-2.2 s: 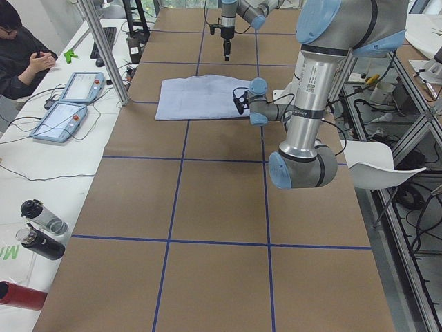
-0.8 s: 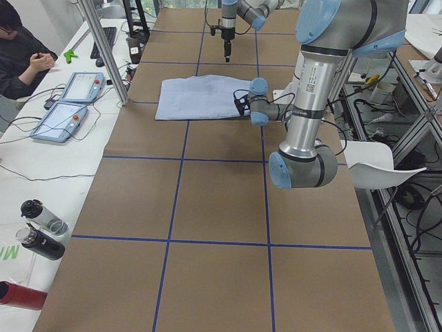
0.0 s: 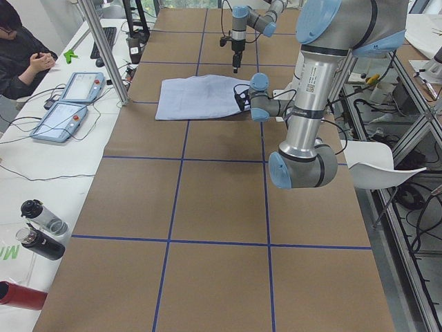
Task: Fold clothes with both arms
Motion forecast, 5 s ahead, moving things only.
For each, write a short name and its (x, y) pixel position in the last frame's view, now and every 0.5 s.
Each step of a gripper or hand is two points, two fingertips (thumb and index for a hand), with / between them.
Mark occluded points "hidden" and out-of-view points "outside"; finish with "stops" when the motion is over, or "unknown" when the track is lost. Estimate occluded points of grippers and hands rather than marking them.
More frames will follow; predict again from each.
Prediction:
human hand on the left: (43, 55)/(54, 59) (44, 55)/(55, 59) (44, 55)/(55, 59) (43, 55)/(54, 59) (43, 55)/(53, 60) (43, 55)/(53, 60) (43, 55)/(53, 60) (37, 58)/(49, 63) (32, 60)/(45, 65) stops
human hand on the right: (40, 53)/(47, 57) (41, 53)/(47, 57) (41, 52)/(48, 57) (40, 53)/(46, 58) (39, 53)/(46, 58) (38, 54)/(46, 58) (38, 54)/(46, 59) (34, 54)/(39, 61) (30, 54)/(32, 63) (29, 53)/(30, 62) (29, 53)/(28, 60)
robot's left gripper: (251, 107)/(251, 106) (252, 107)/(251, 106) (252, 107)/(252, 107) (252, 107)/(252, 106) (252, 107)/(251, 106) (252, 107)/(251, 106) (251, 107)/(251, 107) (251, 107)/(251, 107) (250, 107)/(250, 107) (250, 103)/(250, 103) (256, 96)/(256, 96)
robot's right gripper: (238, 76)/(241, 70) (246, 82)/(251, 75) (249, 86)/(254, 79) (249, 88)/(254, 80) (248, 91)/(253, 83) (248, 91)/(253, 83) (248, 90)/(252, 84) (248, 90)/(251, 85) (249, 87)/(249, 87) (248, 84)/(248, 84) (253, 76)/(253, 76)

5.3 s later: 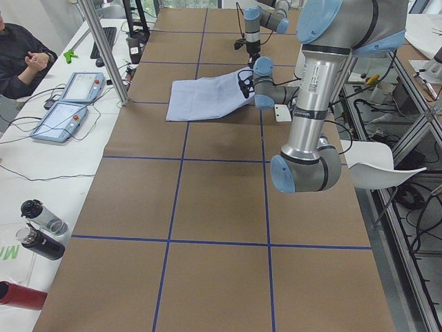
light blue shirt: (213, 97) (224, 97) (224, 98) (221, 98) (219, 98) (215, 98) (211, 98) stops
human hand on the right: (29, 53)/(27, 59) (30, 53)/(30, 59) (31, 51)/(30, 57) (33, 50)/(30, 55) (34, 48)/(30, 54) (33, 49)/(31, 54) (32, 50)/(32, 55) (31, 51)/(33, 56) (30, 52)/(34, 57) stops
robot's left gripper: (264, 88)/(264, 88) (269, 84)/(269, 84) (255, 87)/(254, 87) (233, 89)/(233, 89) (218, 97)/(218, 96) (210, 101)/(210, 101) (203, 103)/(203, 103) (200, 104)/(200, 103) (199, 105)/(198, 105) (195, 111)/(191, 98) (187, 123)/(185, 107)
robot's right gripper: (263, 70)/(263, 70) (267, 65)/(267, 65) (249, 67)/(249, 67) (235, 72)/(235, 72) (226, 76)/(226, 76) (214, 79)/(214, 79) (204, 76)/(205, 76) (199, 80)/(200, 80) (196, 81)/(198, 80) (190, 79)/(200, 74) (191, 73)/(198, 68)

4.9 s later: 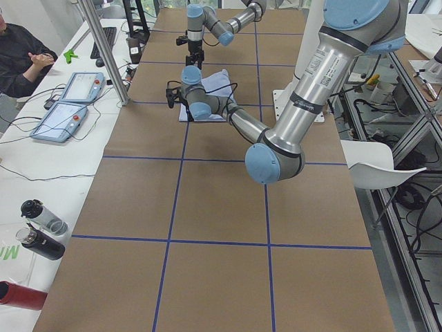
robot's left gripper: (190, 119)/(187, 104) (170, 147)/(174, 130) (153, 185)/(163, 167) (149, 221)/(163, 200) (161, 241)/(173, 216) (161, 250)/(173, 226) (168, 248)/(179, 224) (189, 245)/(195, 221) (194, 247)/(200, 221) stops
robot's right gripper: (191, 75)/(199, 71) (189, 57)/(194, 51) (198, 33)/(198, 26) (209, 13)/(207, 7) (216, 6)/(215, 2) (220, 7)/(219, 3) stops

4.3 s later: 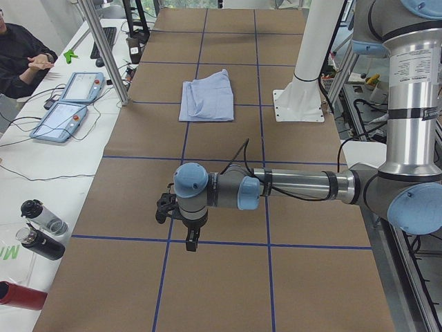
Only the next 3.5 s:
human hand on the left: (37, 64)/(52, 66) (38, 60)/(51, 60) (39, 55)/(50, 55) (42, 54)/(51, 55) (46, 57)/(56, 60) (50, 59)/(60, 65) (52, 62)/(61, 66) (53, 65)/(62, 68)
human hand on the right: (28, 58)/(31, 64) (34, 55)/(37, 61) (40, 51)/(43, 58) (44, 50)/(48, 56) (46, 51)/(53, 56) (49, 53)/(57, 57) (50, 56)/(58, 61) (51, 58)/(60, 64)

